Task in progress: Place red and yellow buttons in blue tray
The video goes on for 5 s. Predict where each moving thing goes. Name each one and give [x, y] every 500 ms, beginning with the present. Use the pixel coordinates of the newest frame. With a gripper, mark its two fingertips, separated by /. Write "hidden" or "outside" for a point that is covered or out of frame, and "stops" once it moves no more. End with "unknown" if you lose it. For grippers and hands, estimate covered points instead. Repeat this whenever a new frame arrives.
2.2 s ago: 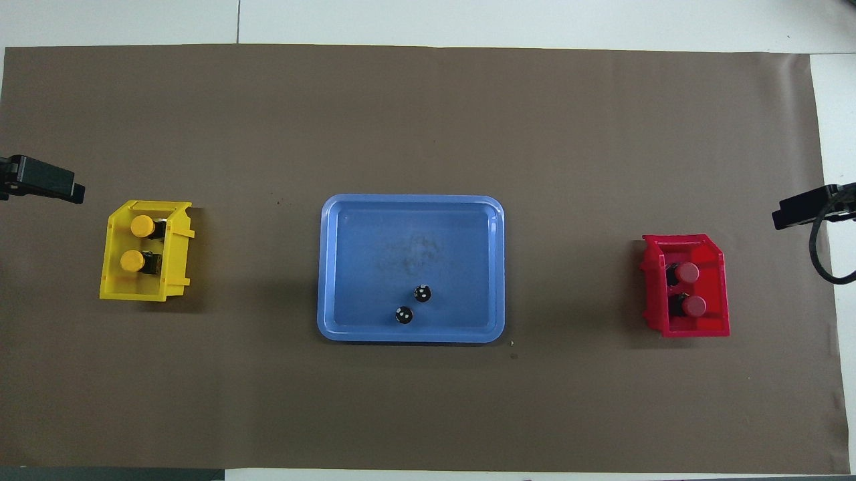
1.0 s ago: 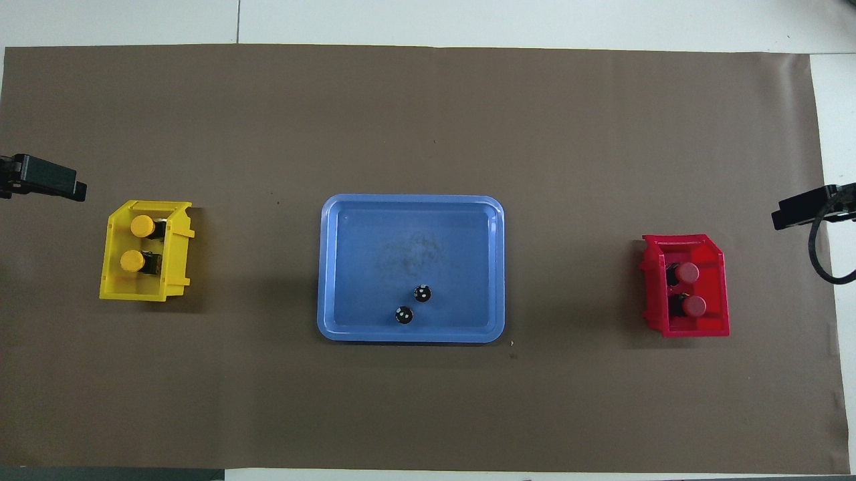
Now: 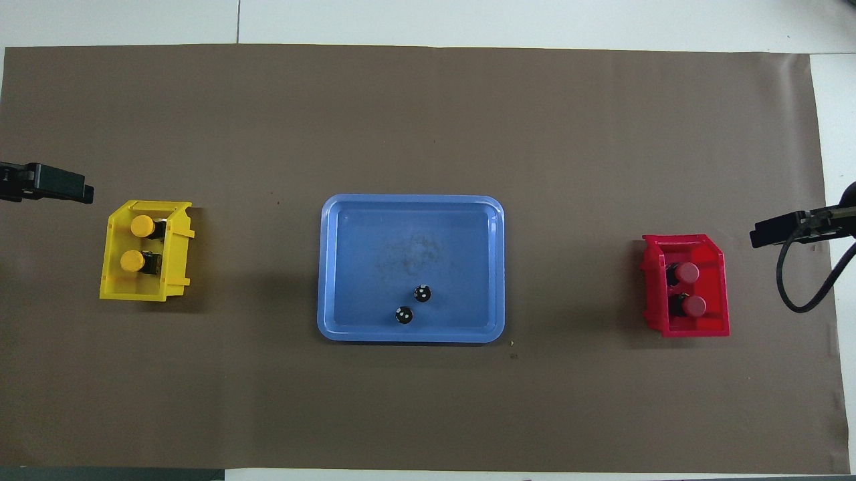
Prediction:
red button with black base: [683, 273] [683, 273] [683, 273] [683, 273] [683, 273] [683, 273] [683, 273] [683, 273] [683, 273] [691, 265] [637, 236]
robot's left gripper: [84, 194]/[17, 193] [93, 203]/[27, 202] [92, 203]/[26, 203] [92, 203]/[26, 203] [92, 203]/[26, 203] [92, 203]/[26, 203] [107, 210]/[44, 210] [134, 221]/[81, 220] [147, 209]/[109, 208] [155, 217]/[118, 217] [156, 223]/[124, 223]
robot's right gripper: [826, 231]/[758, 238] [826, 230]/[758, 238] [826, 230]/[758, 238] [826, 230]/[758, 238] [821, 232]/[753, 240] [752, 249]/[695, 256] [715, 261]/[676, 265] [710, 259]/[676, 262] [701, 263]/[671, 266] [697, 264]/[675, 267] [681, 215]/[655, 218]

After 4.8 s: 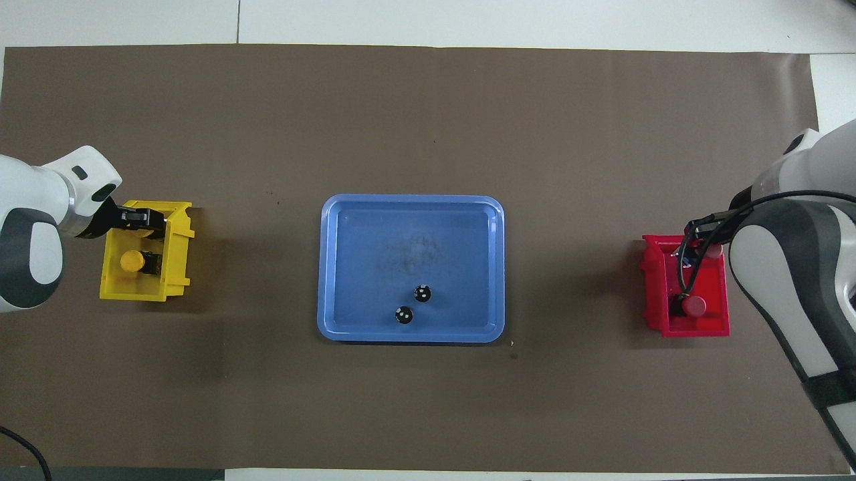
yellow button with black base: [147, 227] [146, 226] [134, 217] [205, 202] [308, 215] [379, 237] [391, 241] stops
red button with black base: [705, 251] [541, 219] [445, 242] hidden [431, 240] stops
red button with black base: [689, 306] [689, 306] [689, 306] [689, 306] [689, 306] [689, 306] [689, 306] [689, 306] [689, 306] [689, 306] [676, 282]
robot's left gripper: [157, 222]/[122, 222] [152, 223]/[129, 223] [124, 207]/[101, 208] [208, 191]/[182, 195] [323, 204]/[300, 210] [389, 227]/[367, 232] [396, 231]/[375, 235] [397, 229]/[375, 234] [404, 222]/[365, 231] [297, 192]/[243, 201] [160, 186]/[106, 190]
robot's right gripper: [715, 241]/[691, 244] [551, 208]/[526, 207] [459, 231]/[436, 231] [445, 236]/[422, 236] [551, 195]/[505, 196] [702, 252]/[659, 255] [713, 287]/[675, 290] [723, 294]/[689, 297] [714, 295]/[684, 298] [706, 302]/[678, 305] [704, 292]/[681, 295]

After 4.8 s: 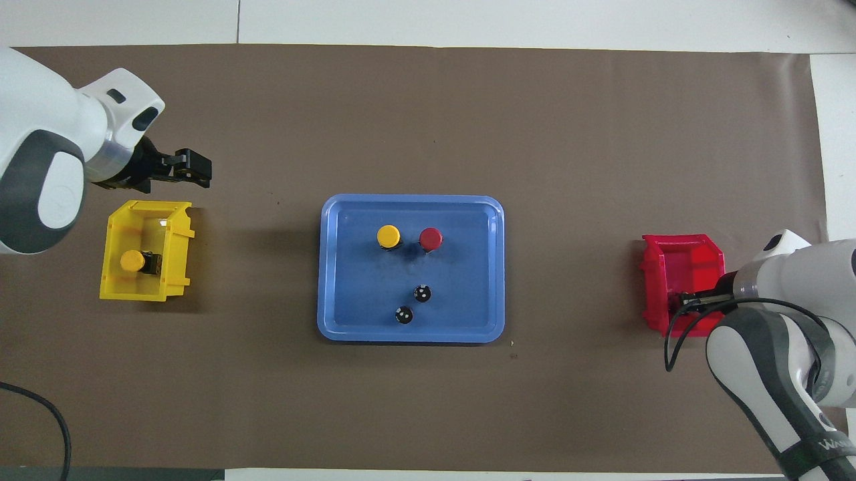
yellow button with black base: [139, 262] [139, 262] [139, 262] [139, 262] [139, 262] [139, 262] [139, 262] [134, 252] [214, 230] [318, 236] [347, 240]
red button with black base: [689, 306] [656, 246] [532, 224] hidden hidden hidden [473, 230] stops
robot's left gripper: [202, 179]/[147, 185] [142, 212]/[90, 213] [147, 249]/[98, 248] [136, 256]/[96, 255] [142, 262]/[108, 261] [145, 260]/[112, 259] [145, 261]/[118, 260] [137, 252]/[114, 252] [208, 216]/[182, 219] [334, 227]/[312, 231] [353, 232]/[332, 236]
robot's right gripper: [702, 302]/[680, 304] [699, 244]/[674, 248] [538, 218]/[514, 219] [494, 219]/[472, 220] [484, 230]/[462, 231] [503, 225]/[461, 226] [641, 183]/[579, 174] [842, 190]/[765, 181] outside/[818, 215] outside/[803, 218] outside/[783, 218]

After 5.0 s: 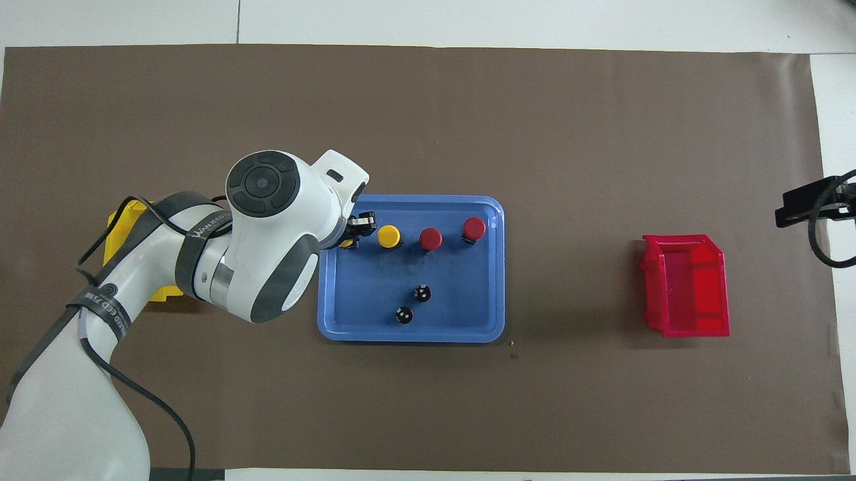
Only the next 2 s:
robot's left gripper: [354, 232]/[333, 236] [366, 234]/[339, 239] [359, 225]/[307, 233] [254, 212]/[196, 215] [124, 208]/[53, 209]

